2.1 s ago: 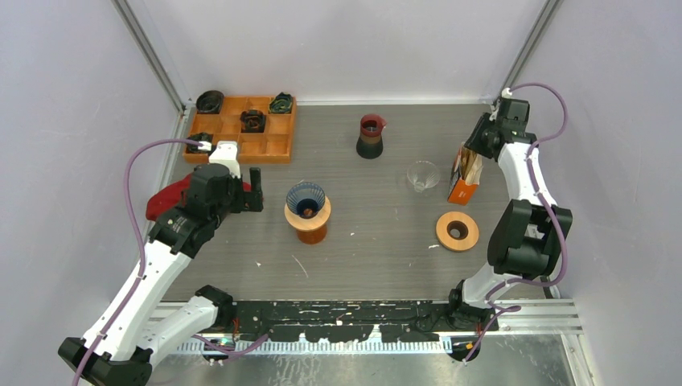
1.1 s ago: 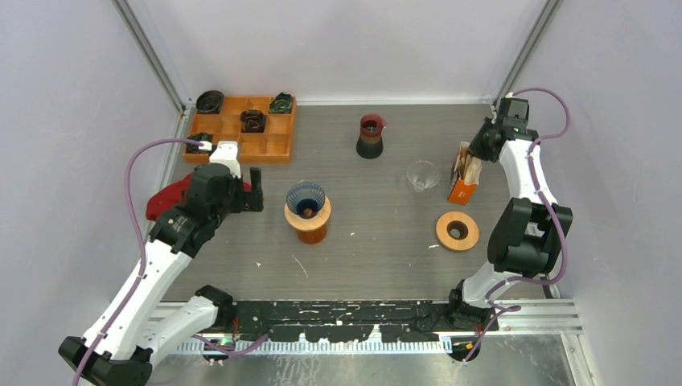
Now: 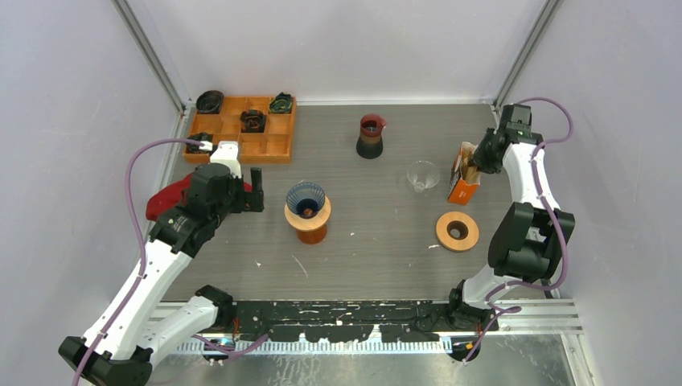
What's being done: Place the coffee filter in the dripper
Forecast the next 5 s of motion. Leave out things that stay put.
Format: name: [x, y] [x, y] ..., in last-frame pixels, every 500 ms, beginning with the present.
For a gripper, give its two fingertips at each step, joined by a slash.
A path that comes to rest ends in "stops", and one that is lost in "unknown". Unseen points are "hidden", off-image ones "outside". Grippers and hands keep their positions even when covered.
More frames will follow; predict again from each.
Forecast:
brown paper coffee filter: [472, 165] [475, 159] [477, 152] [454, 150] [411, 150] [369, 153] [357, 164] [346, 174] [340, 184] [337, 188] [334, 186]
robot's left gripper: [226, 190]/[261, 192] [227, 190]/[262, 192] [227, 190]/[262, 192] [233, 190]/[267, 193] [258, 178]/[288, 186] [285, 170]/[310, 179] [304, 153]/[324, 168] [323, 154]/[333, 177] [330, 175]/[332, 183] [329, 181]/[329, 182] [319, 184]/[320, 185]
robot's right gripper: [470, 165]/[476, 168] [468, 164]/[468, 164] [477, 155]/[477, 155] [476, 133]/[476, 133] [423, 138]/[423, 138] [380, 154]/[380, 154] [362, 167]/[362, 167] [355, 174]/[355, 174] [354, 176]/[354, 176] [353, 176]/[354, 173] [364, 170]/[370, 159]

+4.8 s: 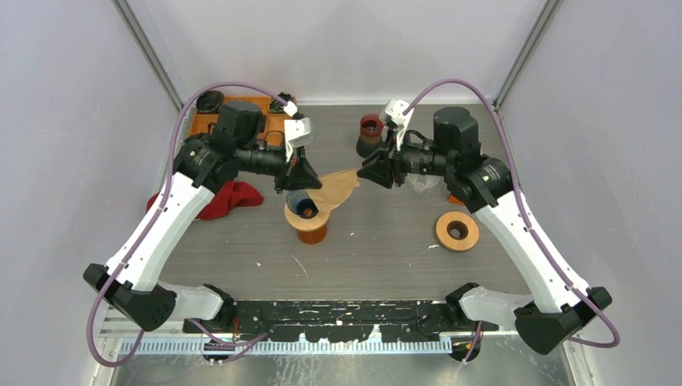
robot's left gripper: [322, 184]/[322, 185] [317, 177]/[317, 178] [319, 175]/[319, 175] [320, 176]/[320, 176] [320, 176]/[320, 177] [320, 178]/[320, 178] [320, 179]/[320, 180] [322, 179]/[322, 180] [325, 175]/[325, 175] [328, 178]/[328, 178] [323, 169]/[324, 181]
robot's right gripper: [358, 172]/[362, 163] [361, 176]/[368, 165] [355, 179]/[361, 168] [353, 182]/[358, 170] [354, 180]/[360, 167] [356, 178]/[361, 165] [355, 180]/[361, 166] [351, 183]/[355, 170] [347, 186]/[349, 173] [345, 184]/[345, 180] [345, 183]/[345, 183]

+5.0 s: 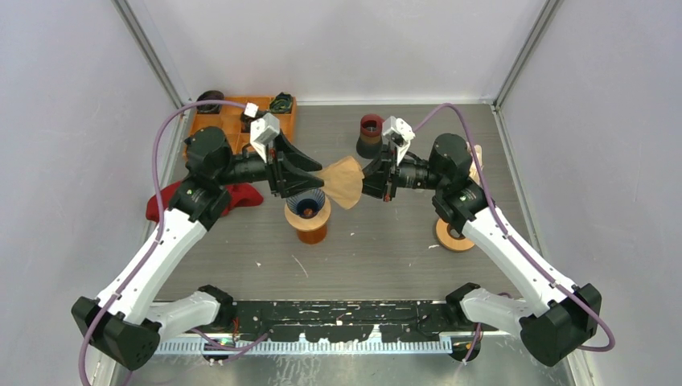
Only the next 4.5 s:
brown paper coffee filter: [342, 181] [342, 169] [343, 165] hidden hidden hidden [338, 162] [336, 169] [332, 173] [327, 179]
robot's left gripper: [322, 168]/[324, 181] [293, 152]/[314, 171] [307, 168]/[335, 184] [313, 171]/[343, 183] [317, 174]/[347, 186] [311, 173]/[344, 184] [312, 174]/[344, 184] [304, 174]/[332, 180] [303, 173]/[330, 179] [309, 172]/[323, 175]
robot's right gripper: [345, 183]/[345, 183] [348, 171]/[348, 171] [348, 168]/[348, 168] [348, 167]/[348, 167] [348, 167]/[348, 167] [345, 169]/[345, 169] [341, 170]/[341, 170] [340, 173]/[340, 173] [337, 176]/[337, 176] [335, 180]/[335, 180]

